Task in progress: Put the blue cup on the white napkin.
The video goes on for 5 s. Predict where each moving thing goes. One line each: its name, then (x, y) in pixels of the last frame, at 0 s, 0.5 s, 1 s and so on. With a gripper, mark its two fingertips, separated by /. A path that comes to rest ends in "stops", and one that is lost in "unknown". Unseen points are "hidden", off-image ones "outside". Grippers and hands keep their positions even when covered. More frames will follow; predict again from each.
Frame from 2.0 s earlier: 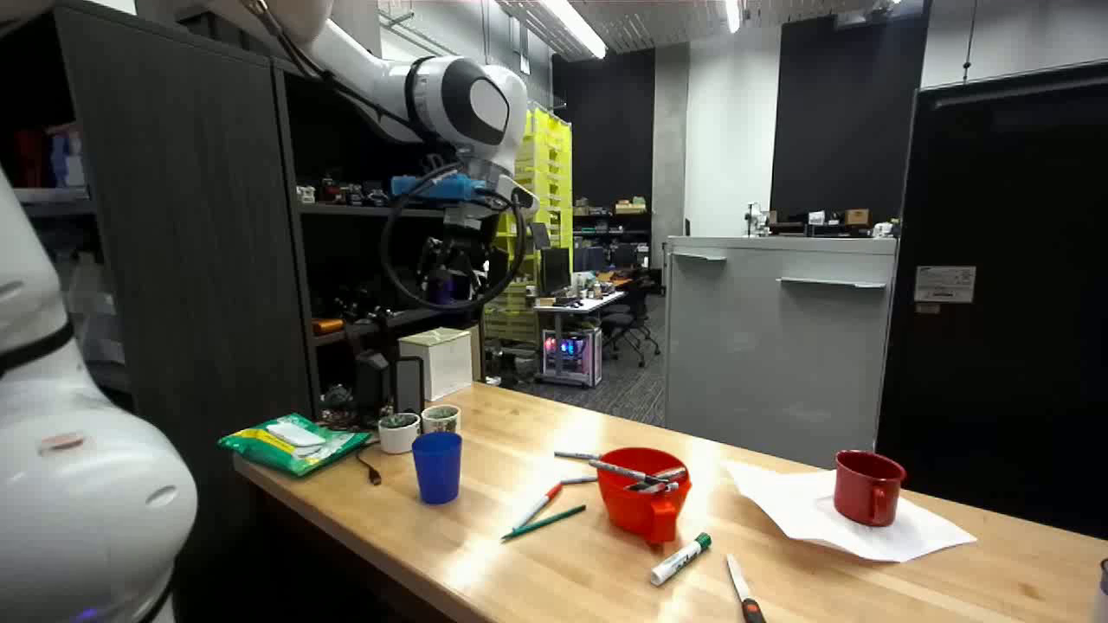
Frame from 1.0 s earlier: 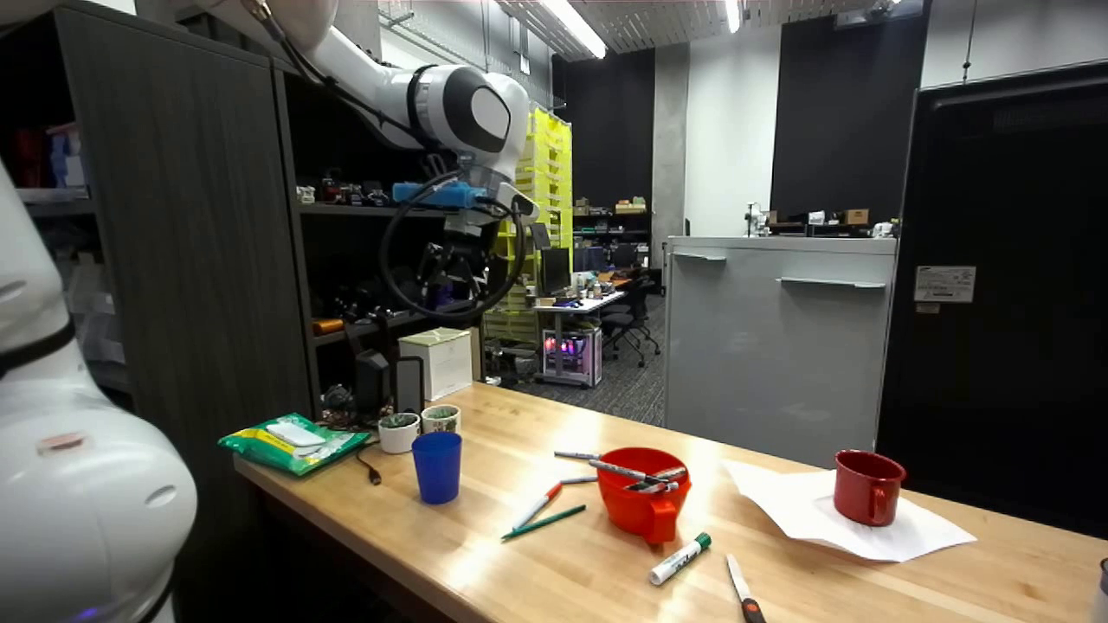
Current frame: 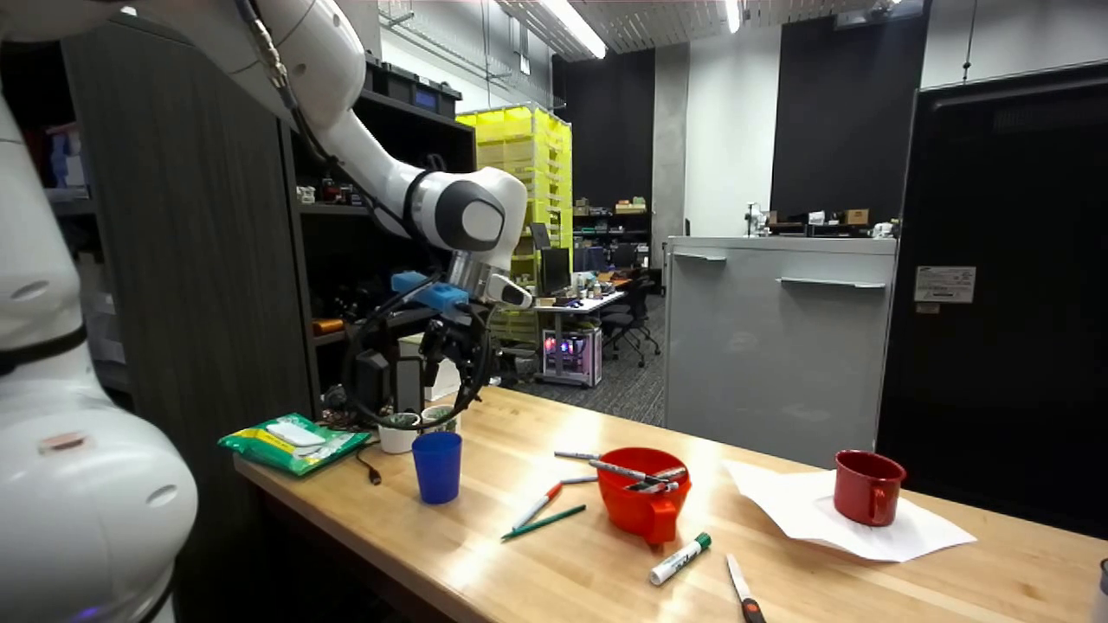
blue plastic cup: (438, 467) (438, 467) (438, 467) (439, 465) (444, 457) (449, 449) (464, 427) (480, 393) (480, 400) (485, 397) (519, 387)
gripper: (459, 408)/(428, 387) (461, 432)/(432, 410) (456, 455)/(430, 432) (453, 478)/(429, 454) (443, 487)/(432, 476) (453, 458)/(451, 457) (476, 427)/(475, 426) (494, 389)/(492, 388) (493, 395)/(491, 395) (497, 395)/(495, 394) (531, 386)/(529, 385)

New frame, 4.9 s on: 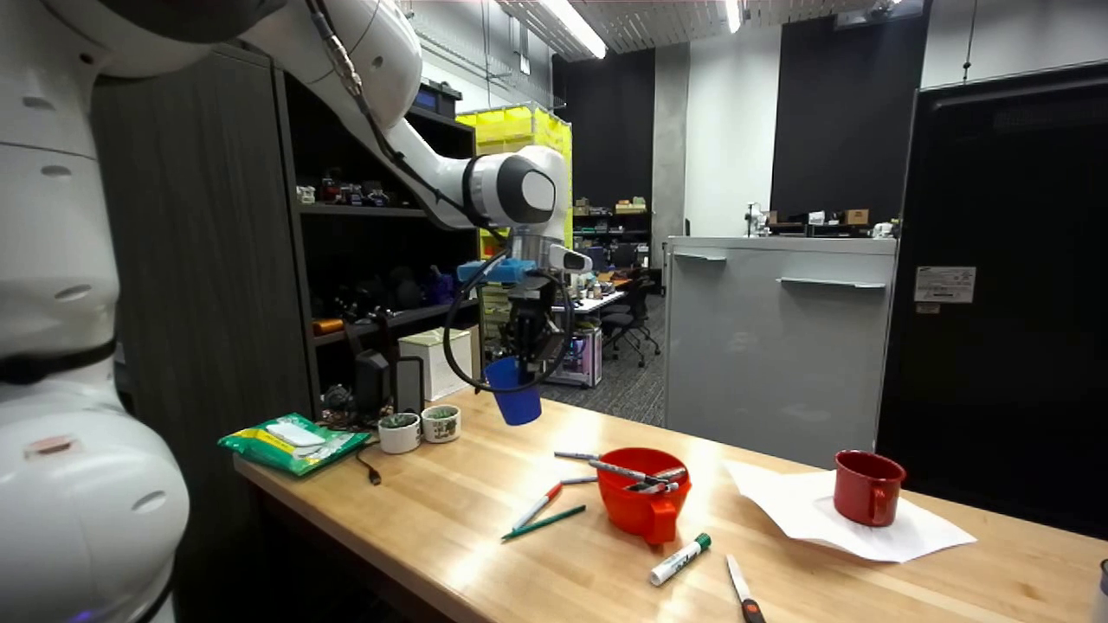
blue plastic cup: (514, 389) (550, 373) (553, 374) (561, 375) (579, 367) (603, 355) (627, 342) stops
gripper: (526, 387)/(524, 387) (562, 371)/(560, 370) (566, 372)/(563, 371) (567, 373)/(565, 373) (611, 353)/(609, 353) (648, 335)/(646, 334) stops

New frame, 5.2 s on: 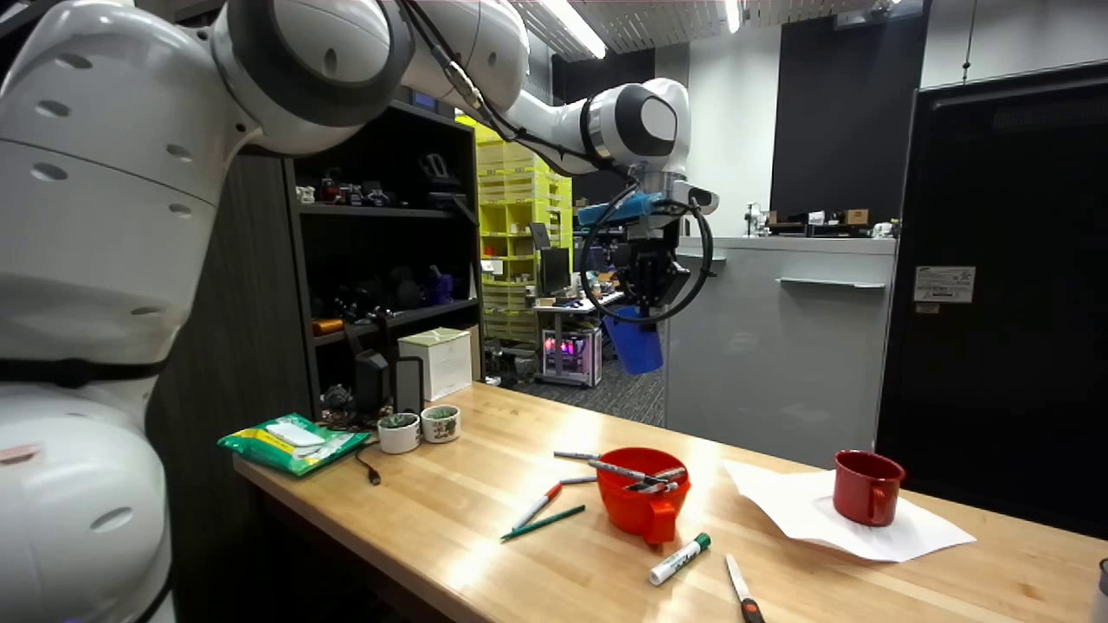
blue plastic cup: (634, 339) (643, 342) (684, 347) (728, 353) (753, 374) (778, 396) (787, 420) (788, 439) (795, 459) (800, 481) (800, 484)
gripper: (649, 334)/(646, 333) (655, 337)/(652, 337) (695, 340)/(693, 339) (742, 348)/(739, 348) (780, 373)/(778, 372) (793, 396)/(791, 394) (797, 425)/(795, 424) (792, 442)/(790, 440) (798, 462)/(797, 460) (806, 492)/(804, 490) (800, 499)/(799, 496)

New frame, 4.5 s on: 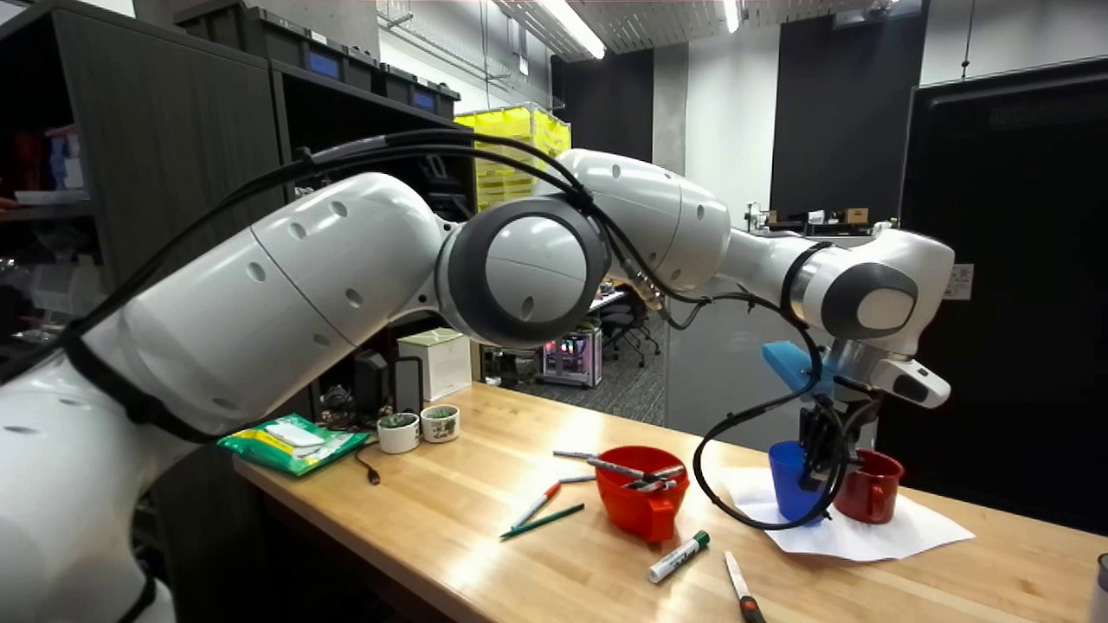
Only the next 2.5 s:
gripper: (805, 490)/(803, 487) (801, 499)/(800, 497) (800, 504)/(794, 494) (816, 502)/(796, 472) (852, 425)/(810, 396) (785, 332)/(732, 325)

